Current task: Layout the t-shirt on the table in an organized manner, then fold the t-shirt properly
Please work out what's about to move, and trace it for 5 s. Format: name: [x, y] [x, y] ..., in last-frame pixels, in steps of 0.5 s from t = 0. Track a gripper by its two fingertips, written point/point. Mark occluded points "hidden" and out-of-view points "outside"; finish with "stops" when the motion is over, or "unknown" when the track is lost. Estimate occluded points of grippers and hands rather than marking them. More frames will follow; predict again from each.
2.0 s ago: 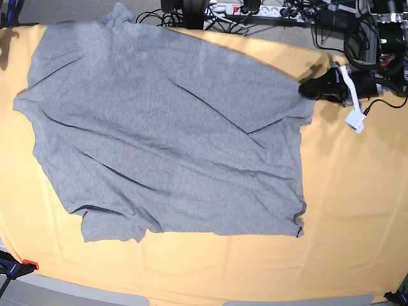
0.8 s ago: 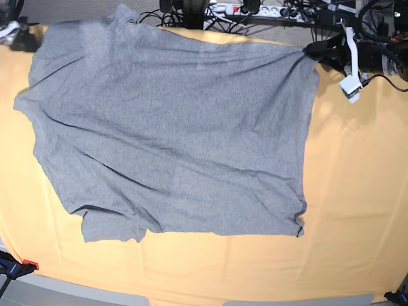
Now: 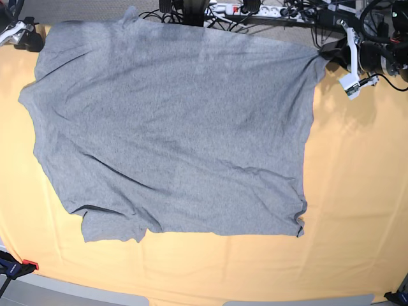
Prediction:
grey t-shirt: [168, 127] [168, 127] [168, 127] [168, 127] [167, 126] [167, 125] [171, 124] [173, 120] [174, 116] [174, 117] [173, 127]
robot's left gripper: [323, 56]/[323, 55] [318, 56]/[318, 55] [318, 56]/[318, 55] [318, 56]/[317, 55] [309, 57]/[309, 56] [302, 58]/[301, 57] [330, 53]/[330, 52] [327, 25]/[326, 24] [334, 20]/[333, 19] [335, 27]/[335, 26] [337, 70]/[336, 68]
robot's right gripper: [39, 52]/[27, 52] [45, 47]/[37, 45] [51, 49]/[44, 47] [54, 48]/[50, 47] [45, 51]/[44, 51] [45, 49]/[44, 49] [38, 48]/[37, 49] [37, 36]/[36, 37] [38, 25]/[37, 25] [40, 25]/[39, 25] [35, 61]/[34, 62]

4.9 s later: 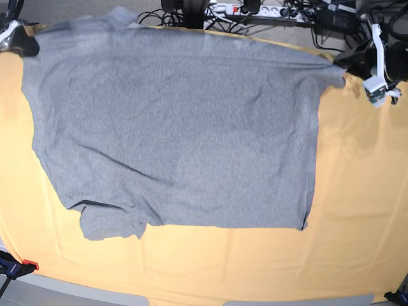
grey t-shirt: [173, 126] [173, 135] [173, 139] [172, 142] stops
robot's left gripper: [338, 64]/[337, 63] [331, 82]/[331, 81] [329, 105]/[328, 105] [308, 114]/[307, 113] [315, 125]/[309, 118] [323, 131]/[307, 112] stops
robot's right gripper: [35, 55]/[34, 56] [31, 86]/[30, 86] [39, 96]/[38, 97] [32, 106]/[31, 107] [35, 107]/[27, 109] [48, 97]/[37, 102] [60, 62]/[51, 66] [74, 57]/[62, 60] [80, 56]/[69, 60] [108, 52]/[98, 56] [83, 59]/[83, 59]

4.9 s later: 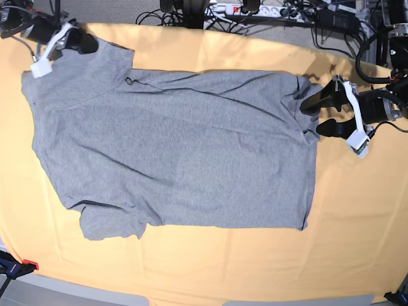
grey t-shirt: [171, 143] [171, 143] [171, 143] [172, 144] [173, 147] [174, 149] stops
robot's left gripper: [320, 131]/[304, 112] [320, 131]/[304, 112] [320, 130]/[304, 111] [320, 130]/[304, 111] [319, 131]/[304, 112] [319, 128]/[304, 109] [319, 128]/[304, 108] [320, 127]/[305, 108] [329, 127]/[312, 109] [347, 134]/[329, 115] [348, 136]/[331, 116]
robot's right gripper: [94, 53]/[94, 53] [70, 57]/[64, 59] [77, 55]/[67, 56] [72, 67]/[72, 67] [66, 108]/[66, 108] [90, 138]/[89, 138] [76, 145]/[75, 145] [61, 156]/[60, 156] [60, 149]/[59, 149] [49, 166]/[29, 167] [74, 129]/[73, 130]

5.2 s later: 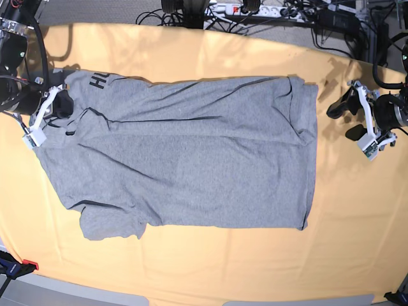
robot's right gripper: [72, 116]/[71, 116] [80, 138]/[79, 138] [74, 172]/[73, 172] [70, 121]/[69, 121] [75, 130]/[74, 130] [78, 130]/[77, 130] [89, 136]/[89, 136] [89, 187]/[88, 187] [53, 140]/[52, 140] [53, 140]/[37, 145] [56, 143]/[43, 146]

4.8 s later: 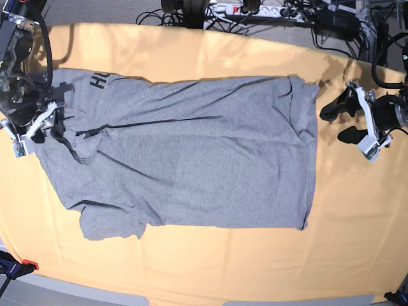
robot's left gripper: [340, 138]/[323, 118] [340, 138]/[323, 118] [340, 138]/[323, 118] [340, 138]/[323, 118] [340, 137]/[324, 117] [353, 148]/[334, 134] [365, 150]/[345, 138] [365, 150]/[345, 138] [365, 150]/[346, 139] [366, 123]/[346, 119] [343, 98]/[325, 98]
robot's right gripper: [64, 140]/[47, 145] [56, 140]/[54, 141] [54, 170]/[53, 170] [81, 180]/[72, 182] [75, 196]/[65, 198] [30, 145]/[22, 146] [32, 89]/[23, 89] [47, 93]/[39, 91] [36, 90]/[35, 90] stops

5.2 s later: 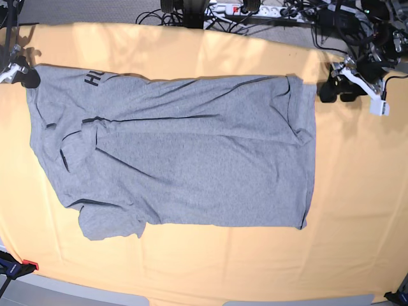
grey t-shirt: [172, 150] [172, 150] [172, 150] [174, 152] [176, 142] [179, 128] [180, 119] [181, 117] stops
robot's left gripper: [347, 99]/[329, 101] [322, 102]/[304, 100] [296, 99]/[279, 93] [321, 118]/[319, 117] [336, 116]/[334, 116] [331, 81]/[330, 80] [331, 71]/[330, 70] [340, 80]/[324, 66] [385, 137]/[365, 124] [389, 166]/[375, 172] [332, 189]/[318, 195]
robot's right gripper: [36, 88]/[35, 87] [36, 88]/[35, 87] [36, 88]/[35, 87] [37, 92]/[35, 92] [35, 82]/[33, 83] [32, 70]/[30, 70] [34, 57]/[32, 58] [34, 59]/[22, 62] [28, 72]/[17, 76] stops

